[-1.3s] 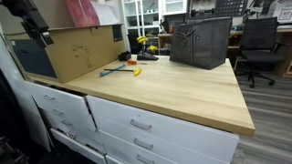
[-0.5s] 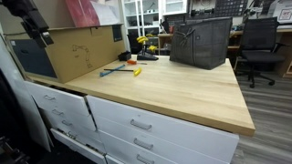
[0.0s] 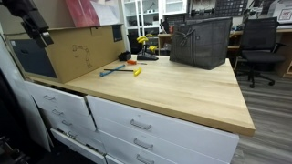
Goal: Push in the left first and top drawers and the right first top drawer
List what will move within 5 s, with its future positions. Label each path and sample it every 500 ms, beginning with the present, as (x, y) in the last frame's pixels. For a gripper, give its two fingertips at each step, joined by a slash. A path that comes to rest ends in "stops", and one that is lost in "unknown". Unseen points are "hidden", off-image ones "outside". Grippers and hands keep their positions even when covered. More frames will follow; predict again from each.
gripper: (52, 44)/(45, 48) (57, 56)/(50, 58) (67, 76)/(60, 76) (77, 99)/(74, 96) (87, 119)/(88, 113) (100, 126)/(104, 119) (105, 126)/(109, 120) (101, 112)/(102, 109) (86, 108)/(82, 107) (75, 107)/(64, 109) (69, 109)/(53, 116)

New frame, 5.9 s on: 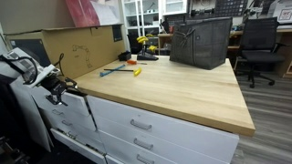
gripper: (79, 93)/(68, 105) (71, 95)/(60, 107) (69, 100)/(63, 107) (68, 104)/(68, 104) (75, 103)/(74, 103) (81, 101)/(81, 101) (83, 101)/(82, 101) (83, 101)/(82, 101) (80, 104)/(80, 104) (73, 110)/(72, 110) (68, 117)/(68, 117)

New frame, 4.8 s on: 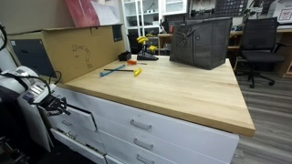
gripper: (69, 115)/(69, 115) (68, 119)/(68, 119) (75, 119)/(75, 119) (78, 118)/(78, 118) (82, 117)/(82, 117) (85, 116)/(85, 116) (86, 117)/(86, 117) (86, 119)/(86, 119) (87, 118)/(87, 118) (94, 110)/(94, 110) (95, 110)/(95, 110)

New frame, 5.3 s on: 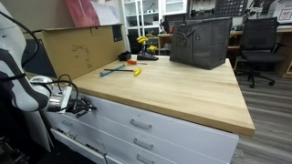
gripper: (95, 109)/(95, 110) (96, 109)/(96, 109) (96, 109)/(96, 109) (90, 107)/(90, 107) (72, 111)/(72, 111) (63, 106)/(63, 106) (59, 93)/(59, 93) (58, 81)/(58, 81) (59, 71)/(58, 71) (56, 63)/(56, 63) (50, 59)/(50, 59)

